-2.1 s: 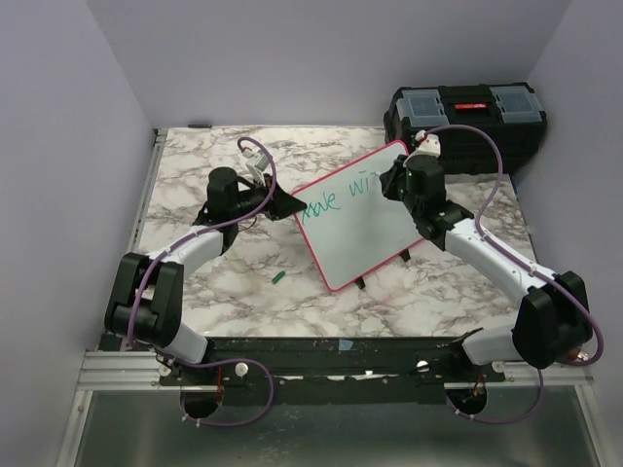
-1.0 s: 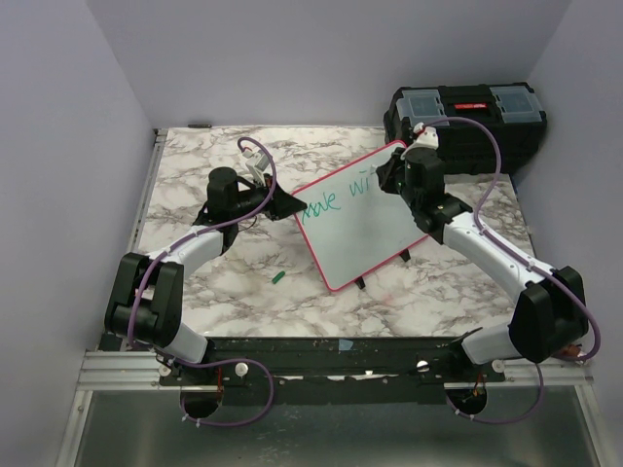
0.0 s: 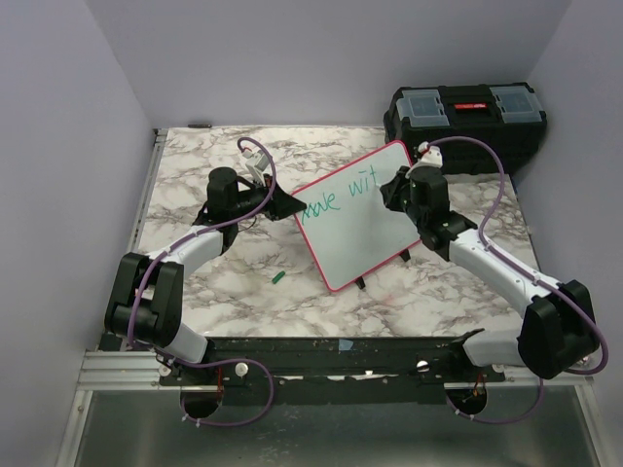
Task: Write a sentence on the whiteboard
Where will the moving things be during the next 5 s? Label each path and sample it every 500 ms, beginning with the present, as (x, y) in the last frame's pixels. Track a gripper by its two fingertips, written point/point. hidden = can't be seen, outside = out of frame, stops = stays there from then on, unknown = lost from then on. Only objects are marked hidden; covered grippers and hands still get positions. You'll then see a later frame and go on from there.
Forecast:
green-ink marker: (388, 190) (394, 180) (398, 174) (399, 175) (400, 175) (399, 173) (394, 167) (393, 167) (396, 184) stops
robot's right gripper: (384, 187)/(386, 188) (386, 179)/(388, 179) (398, 166)/(401, 166) (389, 174)/(391, 175) (392, 174)/(394, 175) (395, 173)/(398, 173) (390, 163)/(393, 163) (390, 165)/(393, 165) (393, 182)/(396, 182) (393, 182)/(395, 182) (393, 171)/(395, 172)

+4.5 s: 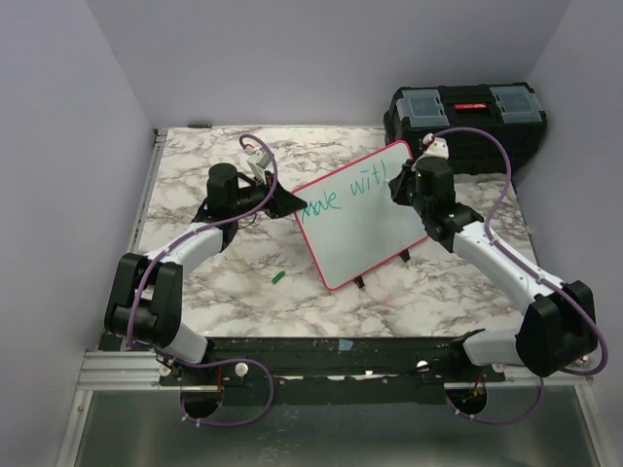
green-ink marker: (396, 184) (398, 184) (400, 184) (402, 184) (410, 180) (410, 180) (410, 182) (410, 182) (412, 183) (412, 186) (403, 191)
robot's left gripper: (306, 202)/(306, 202) (306, 202)/(306, 202) (306, 202)/(306, 202) (305, 202)/(306, 202) (304, 201)/(305, 201) (299, 201)/(302, 202) (295, 199)/(302, 202) (291, 199)/(302, 204) (286, 193)/(303, 201) (284, 171)/(301, 181) (300, 162)/(311, 168)
robot's right gripper: (393, 182)/(395, 183) (393, 171)/(395, 172) (395, 171)/(398, 172) (399, 181)/(402, 182) (406, 176)/(409, 176) (407, 176)/(409, 177) (406, 179)/(409, 179) (406, 179)/(409, 179) (410, 178)/(412, 179) (408, 180)/(411, 181) (394, 189)/(397, 189)

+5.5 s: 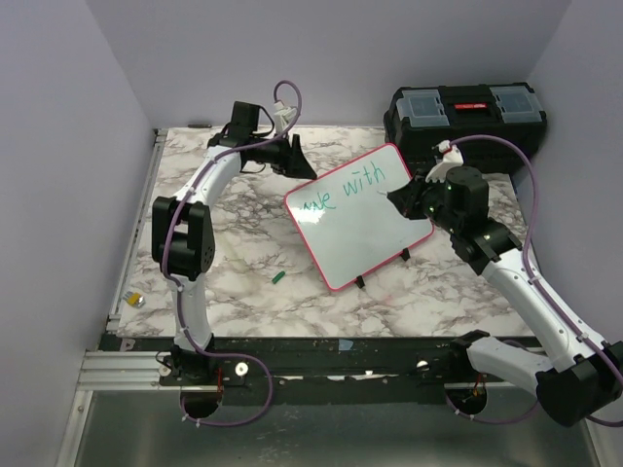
green-ink marker: (393, 197) (392, 199) (384, 206) (358, 229) (345, 235) (332, 241) (326, 241) (329, 244) (336, 254) (326, 241) (323, 237)
robot's left gripper: (309, 172)/(316, 175) (320, 181)/(325, 183) (325, 183)/(325, 183) stops
robot's right gripper: (391, 194)/(393, 194) (391, 196)/(393, 196) (382, 203)/(384, 203) (356, 228)/(358, 227) (329, 246)/(332, 244) (325, 242)/(328, 240) (319, 238)/(322, 236) (321, 240)/(324, 239) (332, 254)/(335, 253) (321, 239)/(323, 238) (318, 236)/(321, 235)

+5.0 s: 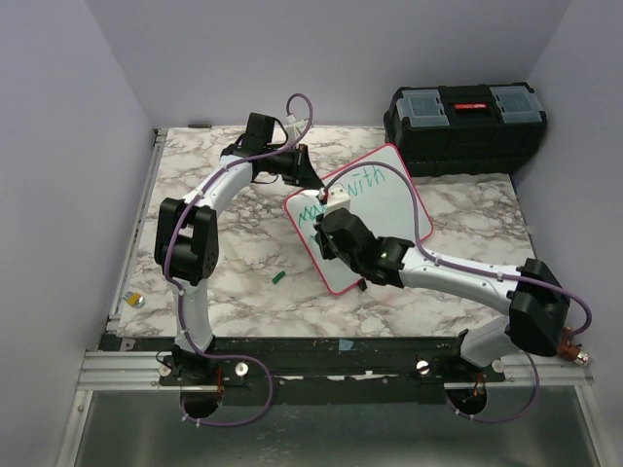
green-ink marker: (323, 236) (327, 234) (328, 237) (326, 238) (327, 235) (335, 234) (333, 238) (335, 242) (338, 245) (337, 238) (337, 235)
robot's right gripper: (318, 235)/(321, 234) (324, 231)/(327, 230) (324, 237)/(327, 236) (321, 238)/(324, 237) (320, 231)/(322, 230) (332, 232)/(335, 231) (328, 236)/(331, 235) (331, 242)/(334, 241) (336, 244)/(339, 243) (333, 233)/(336, 232) (332, 231)/(335, 230)

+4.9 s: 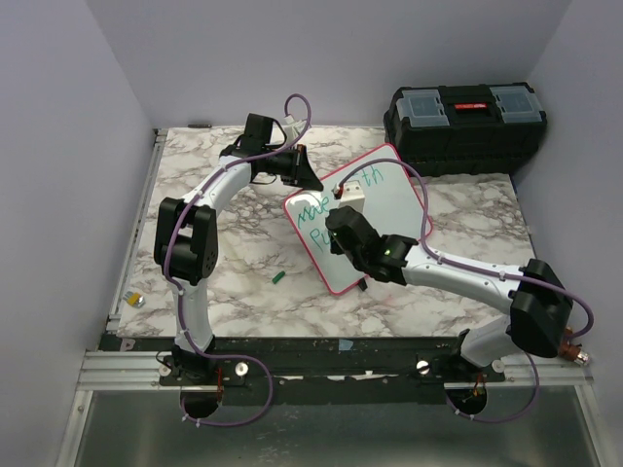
green-ink marker: (336, 233) (339, 241) (343, 240) (342, 229) (342, 226) (339, 227) (341, 231) (344, 236) (345, 239) (343, 226) (345, 220)
robot's right gripper: (332, 230)/(335, 229) (335, 239)/(338, 239) (341, 243)/(344, 242) (337, 225)/(340, 225) (338, 224)/(341, 223) (336, 224)/(338, 224) (338, 228)/(341, 228) (343, 240)/(345, 240) (341, 238)/(344, 237) (339, 223)/(341, 223) (341, 217)/(344, 217)

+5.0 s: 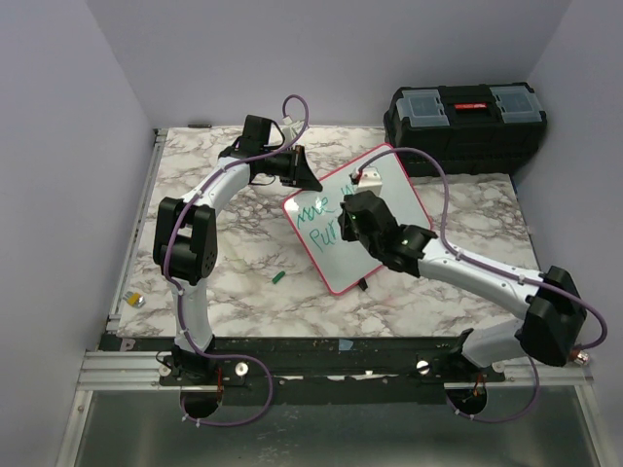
green-ink marker: (345, 220) (362, 228) (365, 223) (359, 220) (355, 220) stops
robot's right gripper: (342, 217)/(344, 217) (363, 224)/(366, 224) (363, 216)/(365, 216) (350, 217)/(353, 217) (346, 216)/(349, 216) (346, 218)/(348, 218) (347, 237)/(350, 236) (352, 239)/(355, 238) (345, 216)/(348, 216) (350, 213)/(353, 213) (352, 220)/(355, 220)

